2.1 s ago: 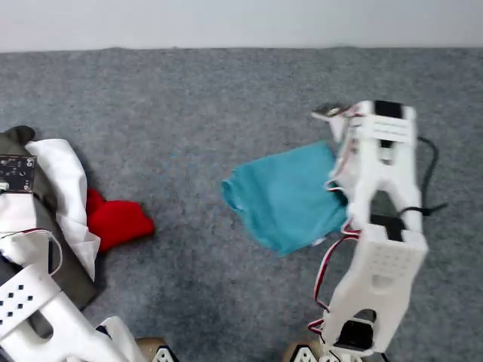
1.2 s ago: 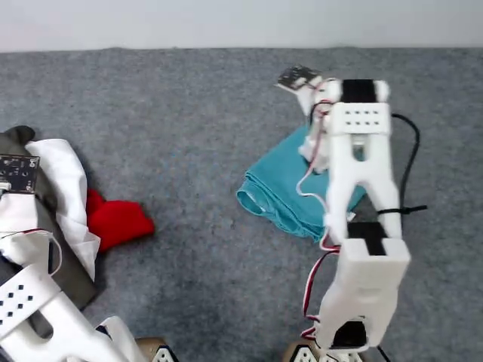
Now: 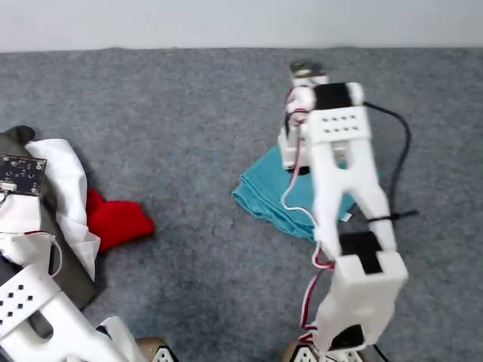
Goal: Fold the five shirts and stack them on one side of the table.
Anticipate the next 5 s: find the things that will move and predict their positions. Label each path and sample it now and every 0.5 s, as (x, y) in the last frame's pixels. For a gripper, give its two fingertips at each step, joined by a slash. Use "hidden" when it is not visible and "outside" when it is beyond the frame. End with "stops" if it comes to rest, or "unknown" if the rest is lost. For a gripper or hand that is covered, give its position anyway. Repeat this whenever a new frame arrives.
teal shirt: (306, 182) (306, 182) (306, 182) (304, 179) (383, 204) (426, 212) (448, 216) (448, 221) stops
right gripper: (303, 173)/(318, 170) (317, 183)/(359, 195) (305, 186)/(350, 208) (317, 190)/(326, 195) (409, 207)/(417, 211) (453, 220)/(460, 223) (455, 216)/(481, 216) (426, 237)/(461, 239) (430, 248)/(460, 249) (456, 235)/(481, 232) outside

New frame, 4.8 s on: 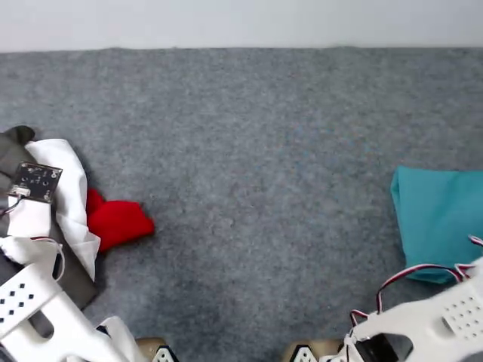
dark olive printed shirt: (29, 230) (29, 230) (29, 230) (28, 230) (21, 224) (12, 213) (33, 206) (143, 197) (217, 202) stops
left gripper: (46, 280)/(38, 278) (53, 282)/(36, 277) (81, 298)/(51, 281) (86, 303)/(62, 287) (55, 281)/(48, 278) (23, 238)/(15, 236) (46, 202)/(38, 200) (195, 215)/(190, 210) (299, 161)/(251, 125) (219, 189)/(189, 160) (100, 187)/(66, 175)
right gripper: outside outside (424, 278)/(448, 278) (420, 283)/(442, 282) (419, 285)/(440, 285) (419, 285)/(440, 286) (418, 286)/(439, 286) (414, 288)/(435, 289) (412, 290)/(433, 290) (391, 285)/(414, 281) (338, 270)/(361, 256)

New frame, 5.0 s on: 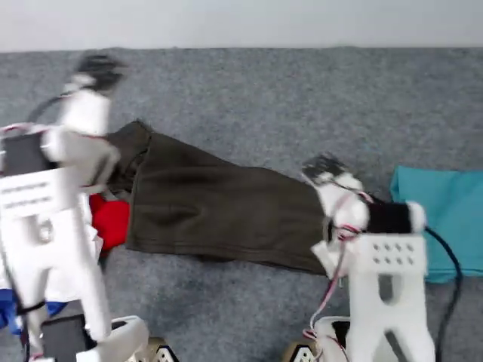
dark olive printed shirt: (217, 204) (217, 204) (217, 204) (218, 204) (221, 203) (223, 203) (232, 208) (251, 220) (259, 226) (262, 229) (264, 231)
left gripper: (100, 187)/(66, 175) (32, 202)/(0, 200) outside outside outside outside outside (66, 192)/(30, 181) (90, 215)/(58, 199) (129, 252)/(104, 228) (168, 289)/(151, 258)
right gripper: (338, 270)/(361, 256) (232, 241)/(251, 216) (159, 243)/(172, 214) (137, 249)/(148, 223) (152, 244)/(160, 225) (166, 240)/(171, 228) (218, 241)/(222, 234) (325, 251)/(330, 245) (372, 255)/(378, 249) (379, 255)/(385, 249) (386, 255)/(392, 249)

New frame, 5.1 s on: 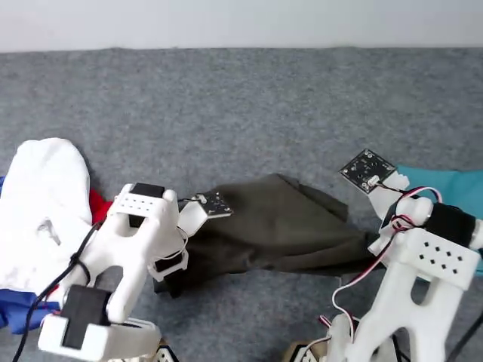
dark olive printed shirt: (264, 232) (264, 230) (270, 217) (254, 165) (243, 161) (245, 192) (251, 200) (256, 202) (254, 208) (252, 214) (250, 219)
left gripper: (176, 296)/(160, 264) (162, 285)/(159, 278) (151, 183)/(147, 175) (83, 86)/(78, 77) (17, 98)/(13, 91) (34, 84)/(27, 75) (92, 81)/(85, 72) (144, 90)/(138, 82) (155, 123)/(150, 115) (162, 161)/(158, 153) (151, 218)/(148, 211)
right gripper: (388, 255)/(394, 249) (388, 255)/(394, 249) (405, 205)/(411, 199) (444, 125)/(452, 119) (477, 112)/(478, 108) (472, 120)/(479, 116) (427, 110)/(435, 105) (382, 105)/(389, 99) (367, 141)/(373, 134) (355, 176)/(361, 170) (357, 213)/(362, 207)

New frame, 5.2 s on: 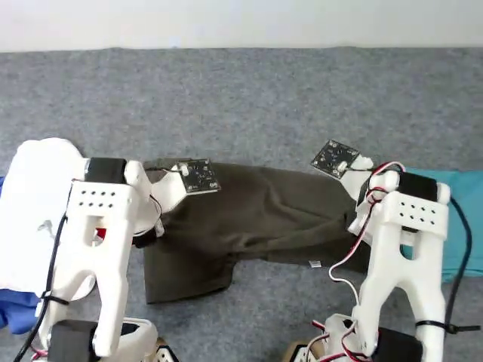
left gripper: (146, 241)/(143, 234) (133, 243)/(125, 220) (141, 225)/(124, 204) (154, 205)/(135, 189) (159, 192)/(144, 180) (155, 185)/(143, 176) (143, 181)/(136, 175) stops
right gripper: (358, 228)/(363, 222) (362, 235)/(377, 218) (351, 223)/(372, 208) (342, 200)/(366, 190) (343, 179)/(368, 172) (346, 172)/(372, 168) (349, 175)/(379, 175) (358, 183)/(381, 186) (354, 190)/(366, 192) (360, 177)/(368, 179) (358, 172)/(371, 173)

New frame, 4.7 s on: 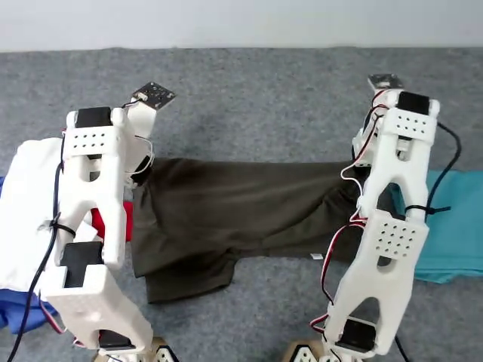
left gripper: (143, 181)/(136, 175) (143, 182)/(136, 175) (143, 182)/(136, 176) (143, 184)/(136, 178) (143, 186)/(136, 179) (143, 186)/(136, 179) (150, 193)/(143, 185) (158, 201)/(151, 191) (90, 211)/(79, 203) (16, 221)/(2, 215) (11, 223)/(0, 219)
right gripper: (364, 170)/(371, 172) (355, 173)/(371, 173) (341, 188)/(361, 187) (349, 217)/(361, 216) (352, 205)/(362, 202) (332, 216)/(343, 213) (339, 228)/(350, 226) (347, 240)/(356, 239) (307, 240)/(317, 233) (239, 253)/(248, 235) (201, 281)/(209, 255)

